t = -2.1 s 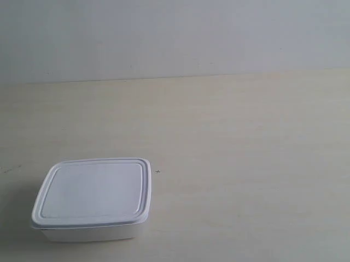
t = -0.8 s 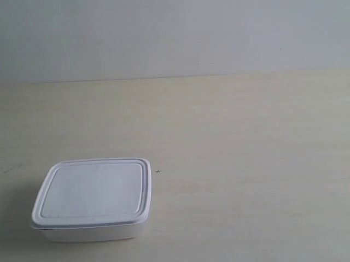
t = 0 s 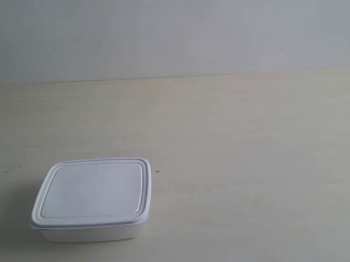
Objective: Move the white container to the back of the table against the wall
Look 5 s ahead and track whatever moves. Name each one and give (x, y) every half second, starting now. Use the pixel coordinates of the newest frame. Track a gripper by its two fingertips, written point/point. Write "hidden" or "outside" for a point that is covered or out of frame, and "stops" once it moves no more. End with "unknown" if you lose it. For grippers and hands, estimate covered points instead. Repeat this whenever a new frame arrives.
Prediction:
robot's left gripper: outside outside outside outside outside outside (7, 218)/(7, 219) (34, 247)/(35, 247) (47, 261)/(47, 261) (65, 249)/(65, 249) (71, 244)/(72, 244)
robot's right gripper: outside outside outside outside outside (210, 67)/(210, 67) (171, 215)/(172, 214) (145, 260)/(145, 259) (125, 251)/(125, 251) (114, 248)/(114, 247) (127, 235)/(127, 234)

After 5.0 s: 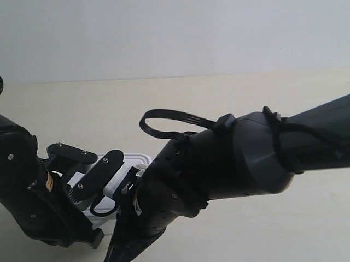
white lidded container: (95, 193) (99, 184) (104, 175) (109, 165) (114, 156) (116, 147) (118, 140) (120, 130) (121, 125) (123, 122) (126, 117)
robot's left gripper: (71, 244)/(72, 244) (63, 228)/(63, 229) (69, 204)/(70, 204) (71, 196)/(71, 196) (71, 177)/(71, 177) (72, 169)/(72, 169) (87, 163)/(87, 163) (89, 153)/(89, 153) (87, 146)/(88, 146) (87, 143)/(87, 143) (95, 134)/(95, 135)
robot's right gripper: (127, 235)/(127, 234) (133, 220)/(134, 220) (127, 215)/(127, 215) (129, 203)/(130, 203) (135, 193)/(135, 192) (121, 175)/(121, 175) (124, 162)/(125, 162) (133, 153)/(133, 152) (136, 139)/(136, 139) (141, 136)/(141, 136) (147, 130)/(148, 129)

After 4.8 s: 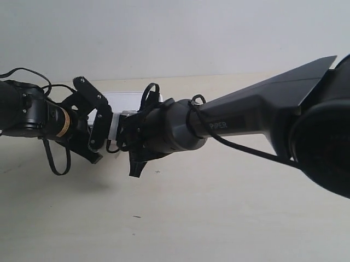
white lidded container: (125, 118) (127, 114) (130, 109) (131, 107) (133, 104) (136, 100) (143, 95) stops
robot's left gripper: (92, 139)/(92, 139) (98, 133)/(98, 133) (93, 128)/(93, 128) (95, 131)/(95, 132) (101, 125)/(101, 125) (105, 117)/(106, 117) (113, 112)/(113, 112) (66, 103)/(67, 103) (55, 90)/(55, 91) (49, 85)/(50, 85) (41, 91)/(42, 91)
robot's right gripper: (144, 132)/(145, 132) (148, 128)/(148, 127) (143, 122)/(143, 121) (146, 124)/(146, 124) (145, 116)/(145, 116) (148, 114)/(148, 114) (152, 112)/(152, 112) (128, 108)/(128, 107) (126, 111)/(126, 111) (121, 103)/(121, 103) (121, 100)/(121, 100)

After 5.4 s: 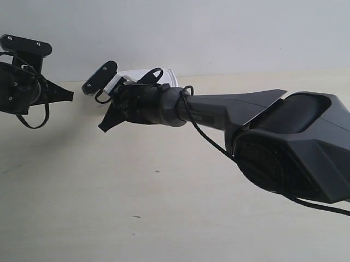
white lidded container: (141, 93) (139, 92) (139, 92) (139, 92) (140, 91) (141, 88) (142, 86) (142, 83) stops
robot's left gripper: (37, 90)/(38, 90) (52, 100)/(52, 100) (96, 111)/(96, 111) (127, 113)/(127, 113) (134, 110)/(135, 111) (137, 107)/(137, 107) (139, 98)/(139, 98) (145, 92)/(145, 92) (146, 94)/(147, 94) stops
robot's right gripper: (123, 101)/(123, 101) (123, 96)/(123, 95) (130, 96)/(130, 95) (139, 118)/(139, 118) (141, 126)/(141, 126) (141, 126)/(141, 126) (141, 124)/(142, 123) (145, 123)/(145, 123) stops

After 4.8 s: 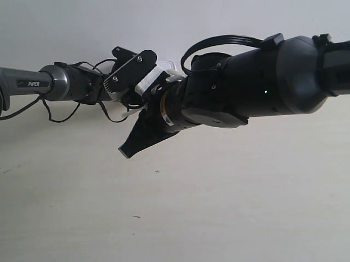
robot's left gripper: (146, 94)/(147, 94) (147, 95)/(147, 95) (134, 102)/(134, 102) (118, 99)/(118, 99) (109, 81)/(109, 81) (66, 110)/(66, 110) (13, 151)/(13, 151) outside outside outside outside
robot's right gripper: (146, 124)/(146, 124) (146, 124)/(146, 124) (146, 124)/(146, 124) (152, 129)/(153, 128) (180, 106)/(181, 106) (246, 116)/(247, 116) (282, 176)/(283, 176) (297, 234)/(297, 233) (307, 229)/(307, 228) (306, 228)/(306, 227) (320, 225)/(320, 224)

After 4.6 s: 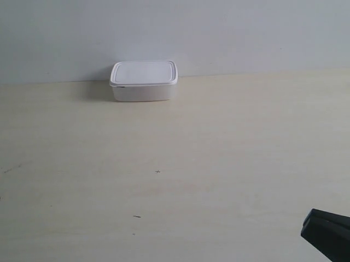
robot's right gripper: (306, 228)/(306, 227) (335, 219)/(336, 218) outside outside outside outside outside outside outside outside outside

